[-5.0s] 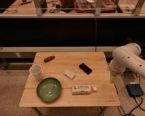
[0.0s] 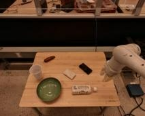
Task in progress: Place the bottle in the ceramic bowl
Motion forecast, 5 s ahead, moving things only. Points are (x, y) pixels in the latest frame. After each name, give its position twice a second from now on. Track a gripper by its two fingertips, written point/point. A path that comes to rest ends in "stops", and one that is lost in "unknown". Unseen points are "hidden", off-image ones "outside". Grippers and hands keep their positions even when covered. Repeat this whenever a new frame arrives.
robot gripper: (101, 75)/(104, 81) (100, 76)/(103, 82) (99, 77)/(102, 83) (98, 77)/(101, 84) (97, 78)/(100, 84) (96, 79)/(100, 85) (95, 80)/(99, 86) (94, 80)/(98, 86) (93, 81)/(97, 87) (93, 81)/(98, 87) (93, 84)/(98, 91)

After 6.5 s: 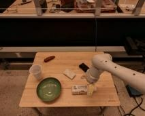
white plastic bottle: (84, 90) (83, 90) (83, 90) (83, 90) (83, 90) (83, 90) (83, 90) (82, 90) (79, 89) (75, 88) (71, 87)
robot gripper: (82, 78)/(89, 95) (81, 79)/(88, 95) (81, 80)/(87, 95) (81, 81)/(86, 95) (80, 82)/(85, 94) (80, 83)/(84, 94) (80, 84)/(83, 94) (79, 85)/(82, 93) (76, 84)/(79, 93) (72, 83)/(75, 92) (69, 82)/(72, 91)

